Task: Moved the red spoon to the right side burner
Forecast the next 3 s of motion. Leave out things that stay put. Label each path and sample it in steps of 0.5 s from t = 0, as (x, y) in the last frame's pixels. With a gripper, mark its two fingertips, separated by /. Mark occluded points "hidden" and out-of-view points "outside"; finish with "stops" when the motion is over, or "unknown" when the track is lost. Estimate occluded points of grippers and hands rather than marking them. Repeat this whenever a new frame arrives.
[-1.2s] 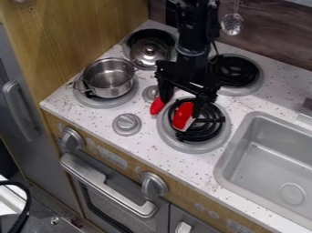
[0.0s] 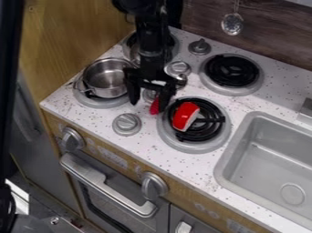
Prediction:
red-handled spoon: (169, 94) (172, 93) (177, 90) (188, 85) (223, 73) (226, 75) (226, 80)
red and white toy sushi: (186, 116) (186, 116) (186, 116) (187, 116) (192, 113) stops
black robot gripper: (134, 104)/(161, 111) (142, 107)/(168, 112) (153, 103)/(173, 107) (169, 97)/(184, 101) (200, 88)/(215, 93) (206, 89)/(220, 94) (197, 94)/(223, 104)

